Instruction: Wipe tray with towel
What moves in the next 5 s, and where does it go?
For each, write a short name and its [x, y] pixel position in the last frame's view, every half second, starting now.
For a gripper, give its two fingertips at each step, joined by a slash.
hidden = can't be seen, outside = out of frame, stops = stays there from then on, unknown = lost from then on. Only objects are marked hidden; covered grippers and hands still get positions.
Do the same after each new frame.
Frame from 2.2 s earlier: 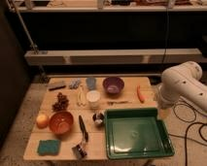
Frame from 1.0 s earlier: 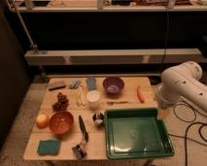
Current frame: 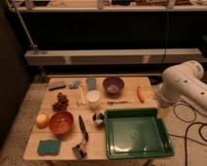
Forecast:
robot's right gripper: [159, 116]/[154, 97] [142, 95]/[137, 76] [117, 81]/[111, 63] [114, 81]/[109, 62] [114, 80]/[108, 62] [100, 75]/[94, 57] [78, 73]/[71, 56] [73, 76]/[66, 62] [74, 80]/[66, 68] [74, 84]/[66, 72] [74, 86]/[67, 74]

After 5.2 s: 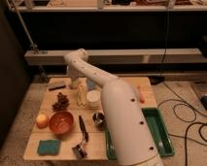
small blue-white towel: [75, 84] [75, 84] [75, 84] [74, 85] [75, 84] [77, 72] [86, 67] [98, 71] [106, 80] [109, 89] [112, 98]
robot's right gripper: [74, 87]/[67, 75] [74, 88]/[68, 76] [75, 89]/[69, 77] [75, 87]/[72, 79] [73, 83]/[73, 82] [74, 70]/[74, 69] [89, 64]/[88, 62] [98, 68]/[98, 67] [106, 76]/[105, 75] [106, 76]/[105, 75] [109, 85]/[108, 84]

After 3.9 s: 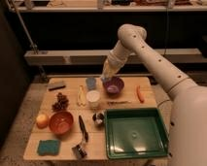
small blue-white towel: [106, 78] [109, 87] [112, 96] [114, 106] [119, 115] [124, 124] [130, 134] [132, 141] [135, 144] [144, 147] [150, 148]
robot's right gripper: [105, 75]/[104, 74] [106, 76]/[105, 75] [108, 81]/[107, 80] [115, 102]/[114, 100] [120, 114]/[119, 113] [122, 117]/[121, 116] [131, 131]/[130, 129] [132, 135]/[132, 133] [134, 138]/[133, 137] [142, 145]/[141, 143] [151, 142]/[150, 141]

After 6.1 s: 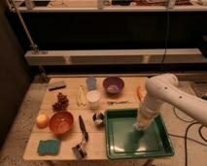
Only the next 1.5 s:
small blue-white towel: [140, 127] [128, 128] [121, 133] [119, 144]
robot's right gripper: [139, 122]/[139, 121] [127, 122]/[126, 121] [118, 126]/[117, 125] [120, 139]/[119, 138]

